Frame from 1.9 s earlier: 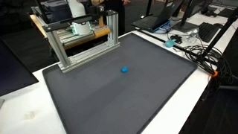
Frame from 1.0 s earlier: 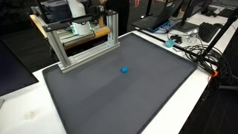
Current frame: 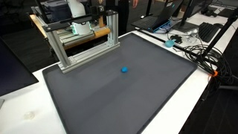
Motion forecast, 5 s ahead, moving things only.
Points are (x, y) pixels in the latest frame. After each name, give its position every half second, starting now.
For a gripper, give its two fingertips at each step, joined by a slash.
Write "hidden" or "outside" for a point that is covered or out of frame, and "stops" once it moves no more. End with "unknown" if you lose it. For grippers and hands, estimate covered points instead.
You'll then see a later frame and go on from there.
wooden roller: (102, 30) (102, 30) (102, 30) (102, 30) (102, 30) (102, 30) (102, 30) (102, 30) (103, 30) (108, 29) (116, 30)
gripper: (105, 6)/(116, 6) (96, 4)/(109, 4) (96, 5)/(109, 4) (94, 8)/(107, 8) (94, 11)/(106, 10) (93, 12)/(105, 10) (93, 12)/(104, 11) (96, 13)/(103, 12) (97, 13)/(103, 12) (101, 10)/(108, 9) (110, 9)/(117, 8)

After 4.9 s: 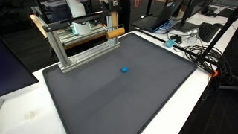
wooden roller: (115, 29) (125, 38) (126, 45) (126, 49) (125, 58) (124, 62) (125, 63) (126, 64) stops
gripper: (109, 9)/(116, 8) (120, 19)/(127, 17) (122, 30)/(128, 29) (122, 33)/(129, 31) (122, 43)/(128, 41) (121, 48)/(127, 46) (122, 48)/(128, 46) (123, 50)/(129, 48) (124, 51)/(130, 49) stops

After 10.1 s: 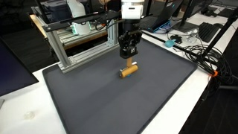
wooden roller: (129, 68) (129, 68) (128, 67) (127, 67) (127, 67) (128, 67) (129, 68) (129, 68) (129, 68) (128, 67) (126, 64)
gripper: (126, 55)/(132, 52) (126, 54)/(132, 52) (125, 54)/(131, 51) (123, 52)/(129, 50) (126, 54)/(132, 51) (128, 55)/(134, 52) (127, 54)/(132, 51) (128, 54)/(133, 51) (128, 54)/(133, 51) (128, 53)/(132, 50) (125, 50)/(129, 47)

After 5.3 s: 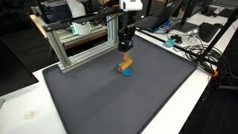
wooden roller: (126, 63) (125, 56) (125, 50) (128, 47) (130, 48) (130, 48) (130, 53) (129, 60) (128, 66) (128, 67) (128, 68)
gripper: (124, 48)/(129, 46) (124, 42)/(128, 40) (120, 33)/(128, 31) (123, 29)/(132, 28) (127, 28)/(136, 28) (126, 28)/(135, 29) (127, 34)/(135, 36) (127, 45)/(134, 47) (127, 49)/(134, 52) (127, 51)/(134, 54) (127, 52)/(134, 55)

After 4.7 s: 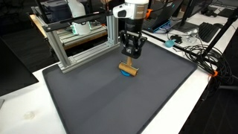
wooden roller: (128, 67) (128, 68) (128, 68) (128, 69) (127, 69) (126, 70) (124, 73) (122, 73) (122, 73) (122, 72) (124, 67)
gripper: (127, 52)/(134, 54) (128, 52)/(134, 55) (126, 53)/(133, 56) (126, 53)/(132, 57) (125, 54)/(131, 57) (124, 55)/(130, 58) (123, 56)/(129, 59) (122, 58)/(128, 61) (120, 58)/(127, 62) (121, 52)/(128, 56) (123, 48)/(129, 51)

